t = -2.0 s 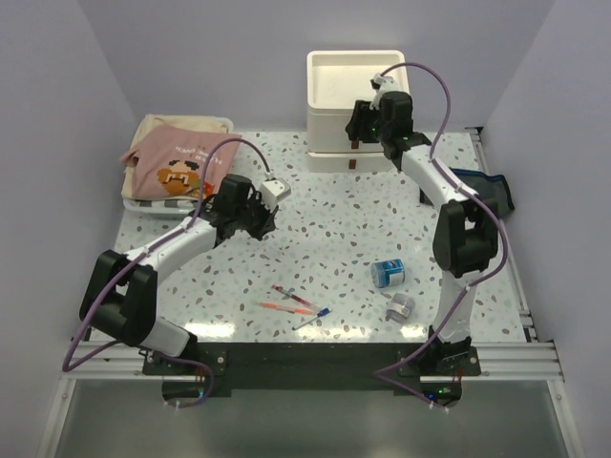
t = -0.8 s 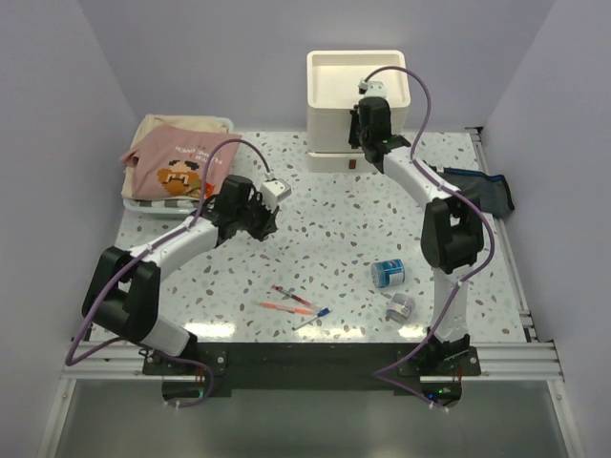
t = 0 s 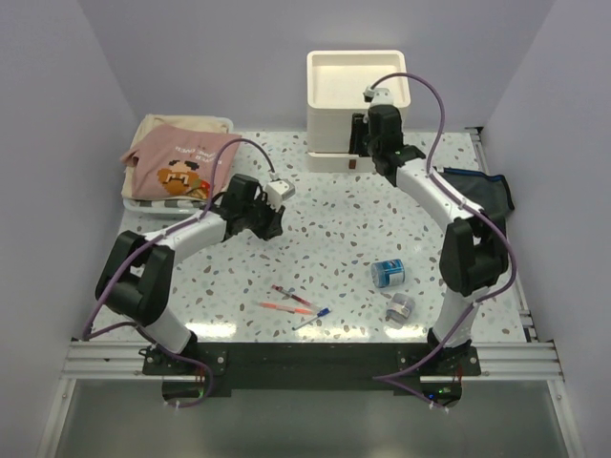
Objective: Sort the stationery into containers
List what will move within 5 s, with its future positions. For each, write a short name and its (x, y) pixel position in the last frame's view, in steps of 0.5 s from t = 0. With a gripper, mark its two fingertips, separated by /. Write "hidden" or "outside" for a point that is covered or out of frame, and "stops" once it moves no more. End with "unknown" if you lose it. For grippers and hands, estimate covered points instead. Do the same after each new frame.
cream top drawer: (357, 121) (357, 121) (357, 121) (357, 121) (357, 121) (357, 121) (357, 121) (357, 121) (357, 123) (358, 130) (359, 135)
robot's left gripper: (280, 230)/(282, 232) (277, 226)/(285, 234) (277, 226)/(285, 234) (279, 227)/(287, 234) (282, 223)/(290, 230) (282, 223)/(290, 231) stops
robot's right gripper: (352, 141)/(364, 140) (344, 133)/(358, 132) (346, 123)/(358, 123) (348, 124)/(359, 124) (352, 128)/(364, 127) (352, 133)/(364, 133) (354, 130)/(364, 130) (355, 126)/(362, 126) (359, 130)/(359, 130) (362, 140)/(362, 140) (357, 156)/(357, 156)

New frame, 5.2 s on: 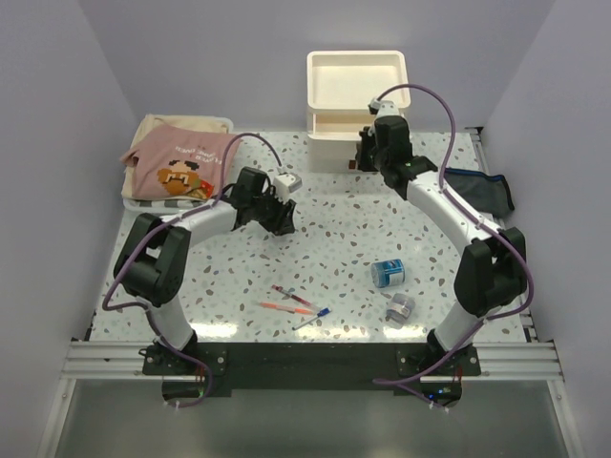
robot's left gripper: (286, 223)/(294, 230) (281, 228)/(286, 242) (292, 266)/(292, 284) (298, 280)/(296, 296) (306, 287)/(306, 292) (311, 294)/(310, 295) (329, 208)/(329, 209) (352, 138)/(352, 139) (354, 111)/(358, 132) (333, 110)/(342, 137) (299, 242)/(297, 262)
robot's right gripper: (357, 157)/(358, 157) (354, 199)/(373, 194) (365, 211)/(390, 200) (380, 203)/(406, 194) (385, 206)/(411, 197) (395, 195)/(422, 189) (403, 187)/(431, 182) (409, 184)/(437, 181) (421, 183)/(449, 183) (418, 187)/(446, 187) (411, 195)/(438, 195)

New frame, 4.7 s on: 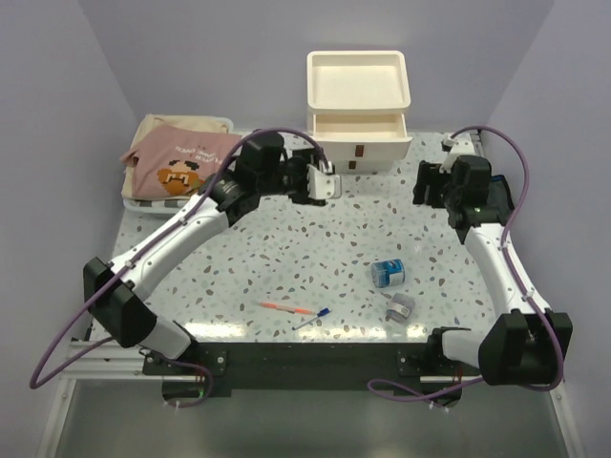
orange pen: (284, 307) (284, 307) (284, 307) (284, 307) (285, 300) (309, 235) (332, 169) (352, 115) (347, 124) (348, 134) hidden
robot's left gripper: (325, 162)/(326, 189) (287, 268)/(285, 283) (287, 297)/(285, 308) (291, 297)/(290, 308) (293, 300)/(293, 304) (302, 253)/(302, 254) (343, 156)/(343, 156) (354, 111)/(355, 117) (335, 86)/(347, 111) (320, 185)/(325, 208) (306, 276)/(311, 292)
robot's right gripper: (415, 189)/(442, 189) (409, 198)/(435, 197) (406, 201)/(430, 200) (405, 198)/(429, 197) (404, 199)/(427, 198) (406, 181)/(430, 180) (410, 177)/(434, 176) (417, 182)/(442, 182) (420, 183)/(445, 183) (419, 185)/(444, 185) (416, 199)/(440, 200)

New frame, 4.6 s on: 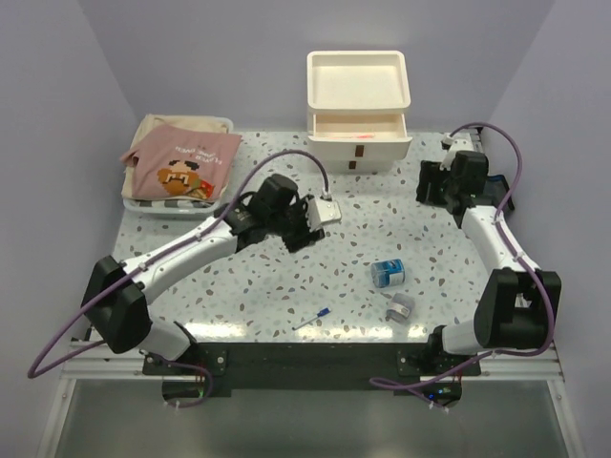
white pen with blue cap: (312, 319) (312, 319) (312, 319) (312, 319) hidden hidden (336, 109) (340, 111) hidden hidden (342, 130)
robot's left gripper: (311, 224)/(316, 243) (309, 282)/(314, 298) (322, 299)/(326, 312) (329, 311)/(330, 316) (326, 300)/(327, 304) (347, 190)/(348, 194) (360, 108)/(360, 111) (365, 110)/(365, 114) (363, 113)/(363, 116) (361, 103)/(362, 119) (327, 125)/(327, 125)
robot's right gripper: (418, 189)/(443, 190) (415, 202)/(439, 203) (415, 202)/(439, 203) (414, 212)/(438, 213) (415, 210)/(439, 210) (420, 182)/(445, 183) (418, 174)/(442, 175) (420, 176)/(445, 177) (422, 178)/(446, 179) (423, 180)/(447, 181) (425, 183)/(432, 182)

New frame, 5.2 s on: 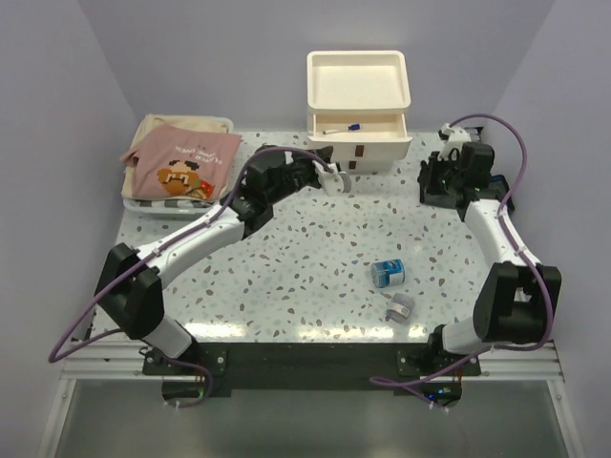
cream top drawer: (359, 137) (360, 135) (359, 131) (357, 124) stops
robot's left gripper: (332, 149)/(332, 149) (321, 167)/(321, 167) (322, 139)/(322, 139) (322, 127)/(322, 127) (319, 122)/(319, 122) (313, 134)/(313, 134) (308, 149)/(308, 149) (314, 173)/(314, 173) (318, 162)/(318, 162) (316, 159)/(316, 159) (296, 178)/(305, 184)
robot's right gripper: (419, 178)/(419, 178) (402, 152)/(402, 152) (388, 135)/(388, 135) (375, 126)/(376, 126) (374, 127)/(375, 126) (373, 128)/(374, 128) (378, 161)/(384, 159) (385, 176)/(389, 176) (384, 162)/(387, 162) (383, 158)/(386, 158) (383, 177)/(395, 176)

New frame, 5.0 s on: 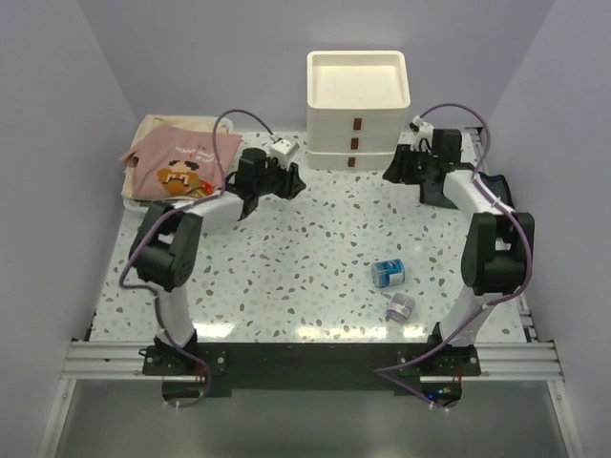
blue jar: (388, 273) (388, 273) (388, 273) (388, 273) (388, 269) (384, 239) (377, 135) hidden hidden (388, 80) (390, 78)
robot's left gripper: (297, 180)/(306, 185) (274, 203)/(293, 215) (269, 203)/(289, 217) (269, 203)/(288, 217) (269, 203)/(288, 217) (269, 201)/(289, 215) (273, 191)/(292, 205) (273, 192)/(292, 206) (280, 192)/(298, 205) (280, 184)/(299, 198) (318, 184)/(325, 212)
robot's right gripper: (383, 176)/(394, 176) (377, 244)/(382, 221) (385, 275)/(383, 246) (383, 281)/(380, 252) (383, 288)/(379, 262) (369, 255)/(371, 236) (357, 118)/(377, 104) (369, 67)/(392, 62) (378, 59)/(401, 59) (378, 55)/(413, 55) (432, 60)/(476, 60)

